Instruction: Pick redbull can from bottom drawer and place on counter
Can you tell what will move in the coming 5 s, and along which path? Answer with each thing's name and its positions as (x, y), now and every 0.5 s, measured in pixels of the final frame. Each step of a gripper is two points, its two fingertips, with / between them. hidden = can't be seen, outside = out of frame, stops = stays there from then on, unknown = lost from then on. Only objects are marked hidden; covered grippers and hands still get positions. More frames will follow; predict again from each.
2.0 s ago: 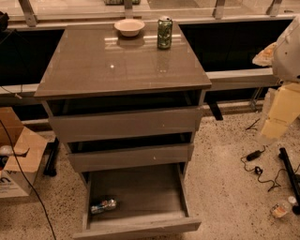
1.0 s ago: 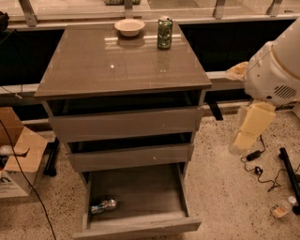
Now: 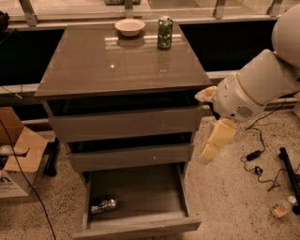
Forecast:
robot gripper: (201, 162)/(195, 97) (186, 176)/(182, 117) (163, 187)/(165, 135) (153, 194)/(155, 150) (145, 197)/(145, 155) (137, 200)/(135, 161) (127, 205)/(124, 170) (127, 209)/(124, 174) (125, 212)/(124, 178) (122, 219)/(125, 185) (119, 222)/(126, 191)

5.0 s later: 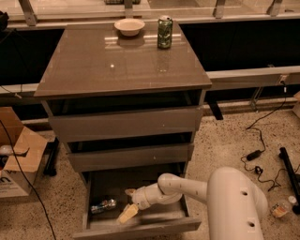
blue and silver Red Bull can: (104, 206) (104, 206) (104, 206) (104, 206) (104, 206) (104, 206) (104, 207) (103, 209) (103, 210) (106, 211) (113, 215)
robot gripper: (119, 222)/(126, 191) (115, 219)/(124, 189) (111, 217)/(122, 186) (107, 215)/(120, 184) (104, 216)/(117, 186) (102, 216)/(113, 190) (102, 211)/(108, 194) (103, 214)/(107, 203) (103, 216)/(107, 203) (107, 218)/(109, 204) (116, 223)/(116, 207)

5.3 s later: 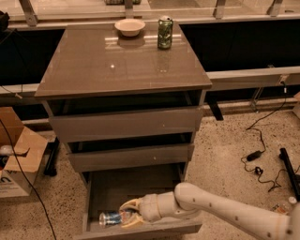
blue and silver Red Bull can: (118, 217) (129, 204) (132, 174) (133, 139) (135, 131) (134, 120) (129, 99) (121, 77) (114, 66) (109, 63) (109, 63)
robot gripper: (122, 226)/(120, 209) (130, 214)/(131, 194) (133, 185)/(135, 162) (135, 152)/(137, 127) (136, 144)/(139, 120) (136, 132)/(138, 107) (132, 110)/(132, 87) (127, 87)/(123, 65) (121, 75)/(116, 55) (115, 71)/(111, 52) (116, 71)/(112, 53)

